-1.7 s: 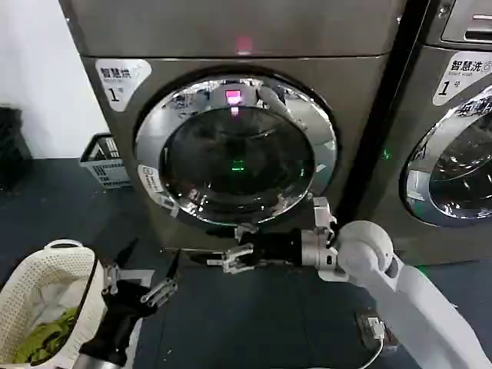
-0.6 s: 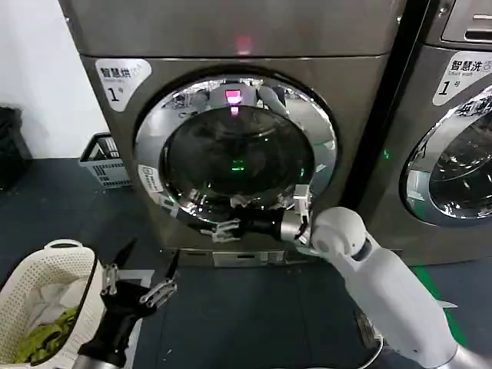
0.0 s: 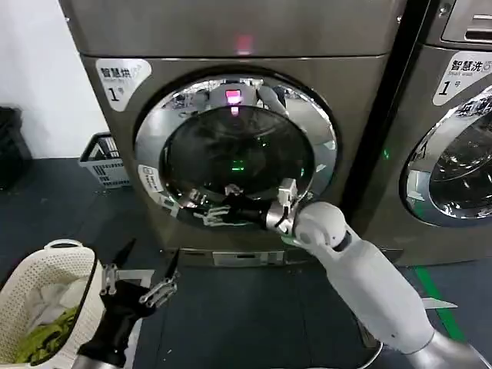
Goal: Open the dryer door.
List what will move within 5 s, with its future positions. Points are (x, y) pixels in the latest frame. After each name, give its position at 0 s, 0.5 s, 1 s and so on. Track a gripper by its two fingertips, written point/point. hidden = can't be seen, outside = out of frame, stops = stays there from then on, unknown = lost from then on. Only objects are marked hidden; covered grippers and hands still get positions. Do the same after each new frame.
round chrome-rimmed glass dryer door: (236, 151) (236, 151) (236, 151) (236, 151) (236, 150) (238, 149) (240, 148) (239, 147) (235, 149) (229, 153) (222, 158)
left gripper: (135, 238)/(179, 248) (135, 238)/(179, 248) (135, 238)/(179, 248) (136, 238)/(180, 248) (137, 238)/(181, 248) (137, 238)/(180, 248) (136, 238)/(180, 248) (136, 238)/(180, 248) (132, 238)/(176, 248) (125, 238)/(170, 247) (118, 238)/(163, 247)
right gripper: (179, 213)/(201, 191) (172, 207)/(194, 187) (164, 200)/(187, 182) (157, 194)/(180, 177) (152, 192)/(173, 174) (146, 190)/(168, 173) (142, 190)/(165, 172) (141, 193)/(163, 172) (137, 201)/(158, 177) (128, 213)/(149, 186) (120, 224)/(141, 195)

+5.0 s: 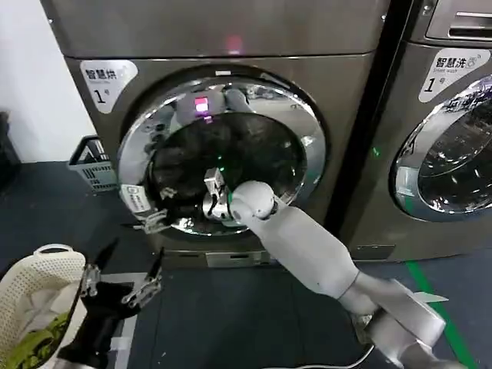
round chrome-rimmed glass dryer door: (222, 158) (222, 168) (222, 179) (221, 189) (230, 195) (238, 201) (251, 211) (269, 223) (287, 234) (382, 237) (425, 218)
left gripper: (118, 238)/(163, 247) (89, 237)/(135, 245) (59, 235)/(108, 243) (30, 234)/(80, 241) (77, 221)/(121, 242) (124, 209)/(162, 243) (168, 203)/(200, 239) (214, 200)/(244, 236) (261, 196)/(288, 234) (314, 199)/(340, 237) (345, 202)/(370, 240)
right gripper: (120, 224)/(141, 195) (123, 247)/(141, 214) (127, 270)/(141, 232) (131, 293)/(141, 251) (182, 272)/(196, 234) (233, 252)/(251, 218) (284, 233)/(310, 210) outside outside outside outside

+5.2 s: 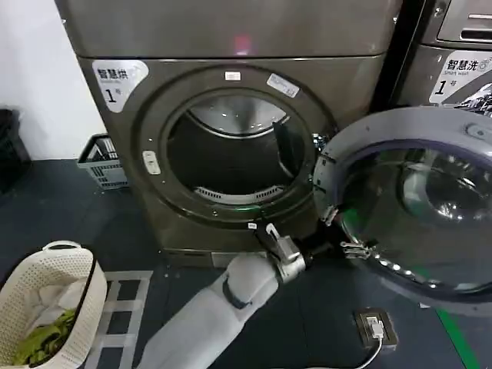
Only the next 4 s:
left gripper: (354, 203)/(378, 241) (340, 209)/(361, 242) (244, 221)/(272, 248) (118, 230)/(154, 234) (20, 259)/(59, 259) (1, 280)/(39, 281) (0, 289)/(28, 292) (0, 290)/(31, 293) (0, 291)/(33, 294)

